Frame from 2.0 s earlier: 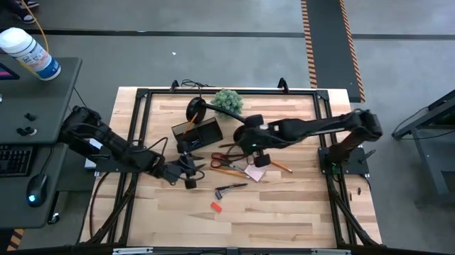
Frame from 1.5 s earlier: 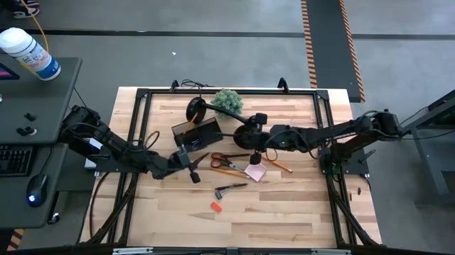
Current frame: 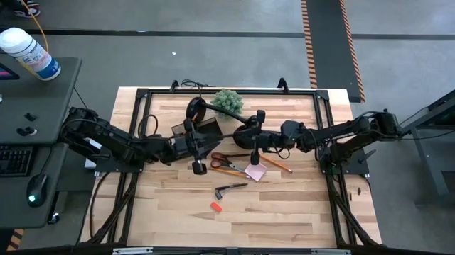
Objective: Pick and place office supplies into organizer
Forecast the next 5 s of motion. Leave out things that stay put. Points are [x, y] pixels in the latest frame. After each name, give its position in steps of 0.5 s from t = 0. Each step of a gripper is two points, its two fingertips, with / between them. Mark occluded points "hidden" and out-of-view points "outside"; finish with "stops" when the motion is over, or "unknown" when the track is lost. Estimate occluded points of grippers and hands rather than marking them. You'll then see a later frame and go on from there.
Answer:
black pen: [225, 136] [225, 136] [225, 136] [224, 136] [224, 136] [223, 134] [213, 127] [197, 123] [188, 124] [186, 127] [185, 129]
robot's left gripper: [219, 134]/[220, 140] [222, 131]/[223, 137] [228, 134]/[229, 140] [229, 132]/[230, 138] [230, 135]/[230, 135] [229, 132]/[230, 132] [221, 126]/[221, 127] [199, 122]/[199, 122] [186, 119]/[187, 119] [183, 121]/[184, 122] [182, 124]/[184, 125]
robot's right gripper: [232, 135]/[232, 134] [232, 135]/[232, 134] [232, 135]/[232, 133] [232, 135]/[232, 134] [232, 139]/[232, 134] [233, 141]/[233, 136] [236, 151]/[236, 146] stops

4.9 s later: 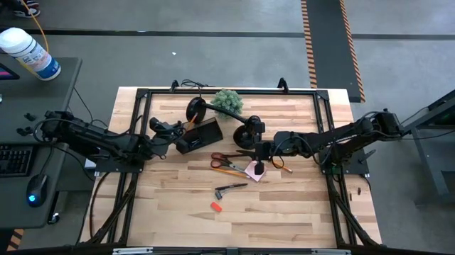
robot's left gripper: [182, 123]/[183, 124] [183, 124]/[184, 125] [183, 125]/[185, 126] [179, 121]/[185, 125] [190, 123]/[194, 130] [203, 143]/[204, 151] [210, 148]/[211, 155] stops
robot's right gripper: [236, 150]/[236, 145] [236, 150]/[236, 145] [236, 150]/[236, 145] [236, 150]/[236, 145] [238, 150]/[238, 146] [249, 159]/[249, 154] [269, 161]/[271, 157] [283, 168]/[284, 164] [288, 171]/[290, 168] stops

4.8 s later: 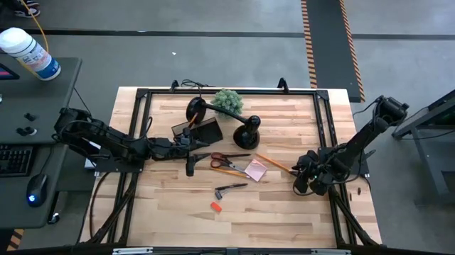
orange pencil: [274, 163] [274, 163] [274, 162] [274, 164] [273, 163] [269, 159] [259, 152] [250, 152] [244, 159] stops
robot's right gripper: [289, 172]/[291, 169] [290, 172]/[292, 169] [290, 172]/[291, 171] [289, 174]/[289, 173] [289, 170]/[289, 170] [287, 167]/[287, 167] [280, 159]/[280, 159] [266, 154]/[266, 154] [256, 154]/[256, 154] [248, 162]/[248, 162] [239, 163]/[242, 158]

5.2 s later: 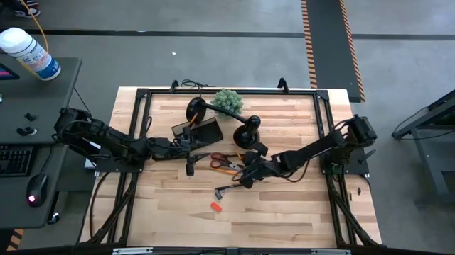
orange pencil: [243, 162] [243, 162] hidden hidden hidden hidden [242, 161] [242, 155] [235, 151] [226, 149] [216, 146]
robot's right gripper: [237, 164]/[240, 159] [239, 163]/[242, 158] [242, 162]/[245, 158] [242, 163]/[246, 160] [242, 164]/[245, 160] [243, 165]/[245, 162] [243, 164]/[243, 163] [245, 160]/[245, 160] [237, 145]/[238, 144] [221, 145]/[221, 144] [217, 146]/[217, 145]

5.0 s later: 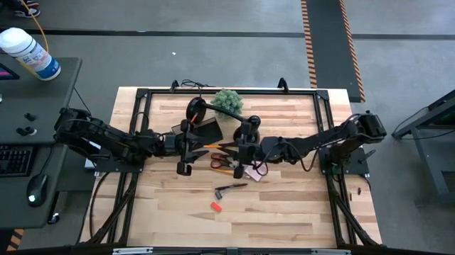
orange pencil: [216, 146] [216, 147] [216, 147] [216, 147] [216, 147] [213, 141] [204, 132] [197, 129] [189, 125] stops
robot's left gripper: [209, 141]/[209, 151] [215, 143]/[214, 153] [215, 144]/[214, 150] [215, 147]/[215, 148] [215, 146]/[215, 147] [217, 141]/[217, 141] [214, 130]/[214, 131] [195, 119]/[195, 119] [187, 117]/[187, 117] [183, 119]/[183, 119] [184, 121]/[184, 121]
robot's right gripper: [217, 146]/[217, 145] [217, 147]/[217, 146] [217, 148]/[217, 147] [216, 148]/[217, 147] [217, 150]/[218, 143] [222, 151]/[223, 144] [235, 149]/[238, 143] [243, 147]/[246, 142] stops

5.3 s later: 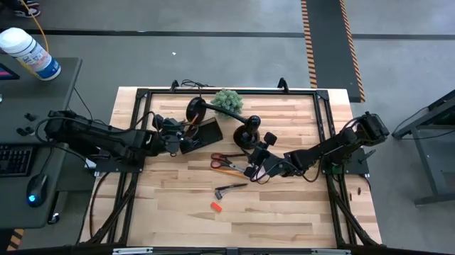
pink sticky note pad: [256, 170] [256, 170] [256, 170] [256, 170] [256, 170] [256, 170] [256, 170] [253, 167] [243, 156] [227, 140] [222, 133]
robot's left gripper: [185, 122]/[186, 123] [184, 120]/[189, 124] [199, 124]/[203, 131] [212, 145]/[213, 153] [219, 150]/[220, 158] [219, 150]/[220, 158] [219, 150]/[220, 158] [219, 150]/[220, 158] [217, 154]/[217, 163] [213, 169]/[211, 177] [210, 168]/[208, 176]
robot's right gripper: [241, 148]/[244, 143] [241, 148]/[244, 143] [239, 153]/[242, 147] [243, 176]/[243, 170] [257, 168]/[259, 162] [260, 165]/[262, 160] [260, 165]/[260, 164] [257, 164]/[257, 164] [252, 155]/[252, 155] [230, 136]/[230, 136] [218, 128]/[218, 128]

